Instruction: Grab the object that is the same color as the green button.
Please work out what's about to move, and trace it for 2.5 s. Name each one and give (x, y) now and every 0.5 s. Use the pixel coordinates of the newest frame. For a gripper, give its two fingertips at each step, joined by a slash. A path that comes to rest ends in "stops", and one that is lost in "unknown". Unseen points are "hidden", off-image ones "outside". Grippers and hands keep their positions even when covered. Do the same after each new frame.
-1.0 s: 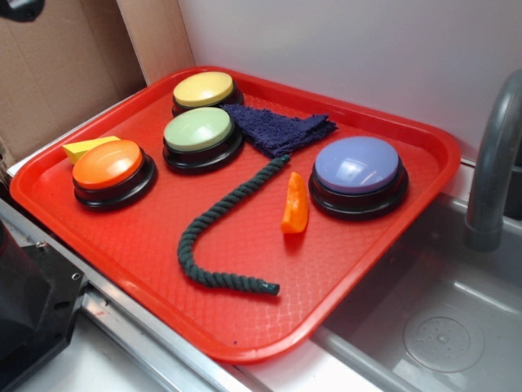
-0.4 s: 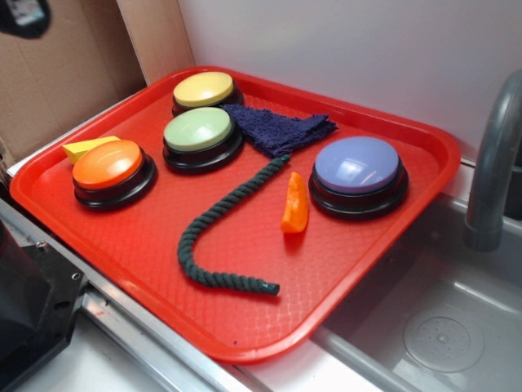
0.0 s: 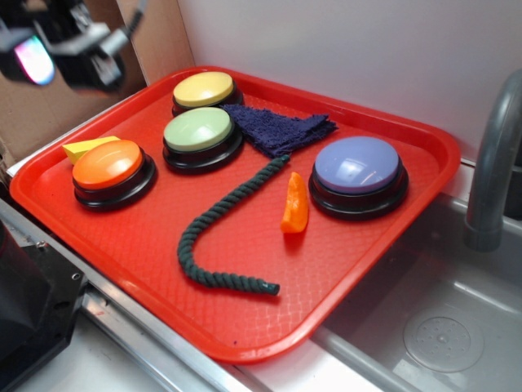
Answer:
robot's right gripper: (55, 91)/(111, 93) (114, 189)/(178, 179) (157, 240)/(218, 238) (170, 250)/(231, 252) (188, 250)/(232, 253) (193, 247)/(215, 250)

